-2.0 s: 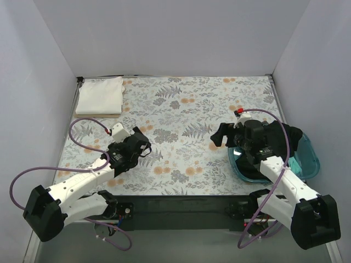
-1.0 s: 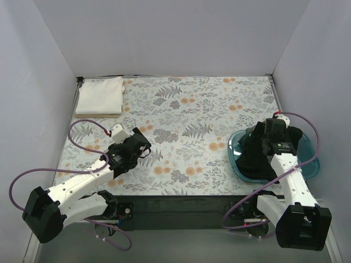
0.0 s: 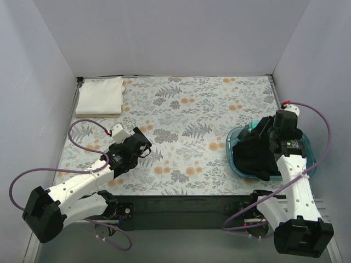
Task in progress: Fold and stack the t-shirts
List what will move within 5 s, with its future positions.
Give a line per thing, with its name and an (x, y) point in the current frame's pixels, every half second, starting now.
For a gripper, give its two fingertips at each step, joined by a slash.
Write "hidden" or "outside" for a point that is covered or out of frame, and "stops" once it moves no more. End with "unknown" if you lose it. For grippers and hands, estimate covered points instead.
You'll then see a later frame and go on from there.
black t-shirt: (264, 148) (268, 132) (272, 134) (264, 144) (266, 146) (266, 146) (266, 146) (267, 143) (271, 128) (256, 128) (230, 157)
turquoise t-shirt: (266, 144) (274, 128) (274, 128) (264, 141) (263, 139) (263, 139) (263, 139) (263, 140) (263, 144) stops
robot's right gripper: (265, 132)/(265, 132) (298, 97)/(298, 97) (278, 116)/(278, 116) (256, 121)/(276, 128) (239, 149)/(255, 154) (242, 151)/(254, 155) (245, 157)/(248, 158) (252, 135)/(252, 135) (278, 93)/(278, 93) (283, 31)/(283, 31) (238, 72)/(238, 72)

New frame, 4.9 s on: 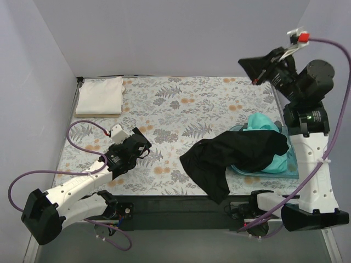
black t-shirt: (230, 157) (230, 157) (230, 157) (231, 146) (206, 128) (177, 124) (179, 135) (179, 135) (171, 139) (157, 146) (151, 149)
robot's left gripper: (129, 151)/(145, 140) (131, 152)/(147, 141) (131, 153)/(147, 142) (131, 152)/(147, 141) (131, 150)/(147, 139) (129, 151)/(145, 139) (135, 155)/(151, 144) (150, 151)/(155, 148) (143, 133)/(144, 133) (107, 149)/(108, 148) (106, 150)/(107, 149)
robot's right gripper: (240, 57)/(240, 57) (220, 138)/(228, 138) (229, 147)/(239, 147) (229, 137)/(229, 137) (201, 87)/(201, 87) (190, 100)/(191, 99) (200, 125)/(216, 122) (210, 129)/(226, 126) (209, 135)/(225, 130) (200, 144)/(215, 138) (189, 139)/(199, 134)

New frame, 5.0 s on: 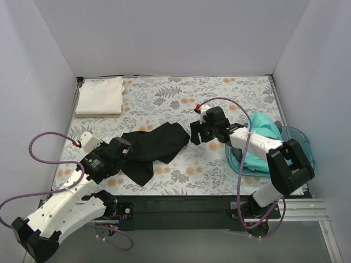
black t-shirt: (151, 149) (151, 149) (154, 137) (161, 121) (169, 133) (164, 140) (161, 142) (161, 143) (158, 140) (159, 142) (159, 143)
robot's left gripper: (107, 150)/(107, 149) (106, 150)/(107, 149) (107, 134)/(107, 133) (76, 109)/(76, 109) (91, 92)/(92, 91) (110, 106)/(123, 93) (125, 134)/(138, 121) (136, 155)/(149, 141) (125, 148)/(131, 131) (122, 151)/(129, 134) (121, 155)/(130, 138)
robot's right gripper: (191, 140)/(201, 135) (185, 141)/(190, 138) (188, 124)/(188, 124) (225, 89)/(225, 89) (215, 86)/(215, 86) (192, 105)/(205, 97) (191, 121)/(204, 113) (180, 152)/(192, 145) (181, 160)/(194, 153) (204, 166)/(222, 162) (200, 160)/(216, 155)

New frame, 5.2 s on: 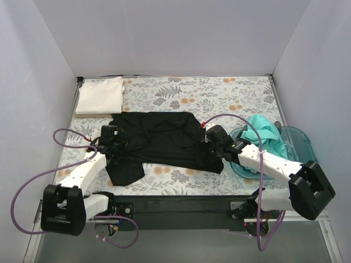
black t-shirt: (159, 144) (159, 144) (163, 124) (163, 125) (163, 125) (163, 125) (161, 127) (157, 131) stops
robot's left gripper: (120, 156)/(129, 139) (122, 161)/(131, 144) (125, 138)/(135, 124) (118, 145)/(128, 129) (118, 162)/(125, 151) (125, 154)/(125, 154) (116, 150)/(116, 149) (103, 153)/(103, 152) stops
robot's right gripper: (196, 161)/(212, 155) (184, 155)/(199, 150) (185, 129)/(199, 127) (193, 125)/(209, 122) (199, 132)/(215, 129) (202, 131)/(218, 129) (198, 136)/(214, 133) (193, 147)/(209, 144) (195, 160)/(209, 157) (200, 157)/(212, 155) (205, 156)/(205, 156)

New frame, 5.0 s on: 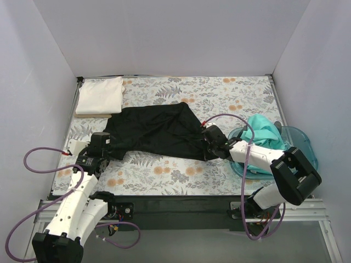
black t-shirt: (156, 131) (150, 124) (145, 122) (151, 121) (165, 97) (160, 82) (162, 104) (163, 121) (161, 127) stops
robot's left gripper: (103, 150)/(103, 149) (93, 118)/(93, 117) (53, 86)/(53, 86) (56, 66)/(56, 65) (99, 24)/(100, 24) (95, 52)/(95, 51) (118, 143)/(118, 142) (113, 160)/(113, 159) (106, 163)/(107, 162) (108, 156)/(108, 155) (113, 142)/(113, 141)
robot's right gripper: (206, 155)/(206, 155) (213, 116)/(213, 116) (245, 86)/(245, 86) (243, 75)/(243, 75) (236, 43)/(236, 43) (228, 64)/(228, 64) (211, 137)/(211, 137) (216, 146)/(216, 146) (217, 160)/(217, 160) (218, 157)/(218, 157) (217, 148)/(217, 148)

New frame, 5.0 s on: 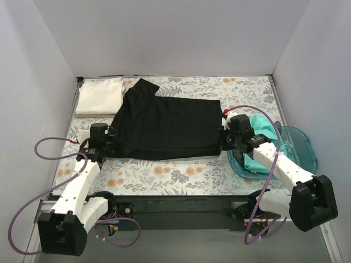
robot's left gripper: (114, 139)/(114, 138) (117, 131)/(117, 130) (118, 127)/(118, 126) (118, 125)/(125, 109) (122, 141)/(130, 126) (126, 140)/(128, 136) (128, 132)/(129, 131) (137, 129)/(141, 126) (131, 127)/(144, 117) (126, 138)/(140, 127) (124, 141)/(137, 128)
robot's right gripper: (217, 145)/(217, 145) (217, 140)/(217, 140) (214, 135)/(217, 135) (202, 129)/(216, 128) (191, 142)/(205, 138) (192, 143)/(205, 139) (192, 143)/(206, 139) (193, 144)/(206, 140) (189, 151)/(202, 147) (188, 145)/(202, 141) (193, 146)/(207, 141)

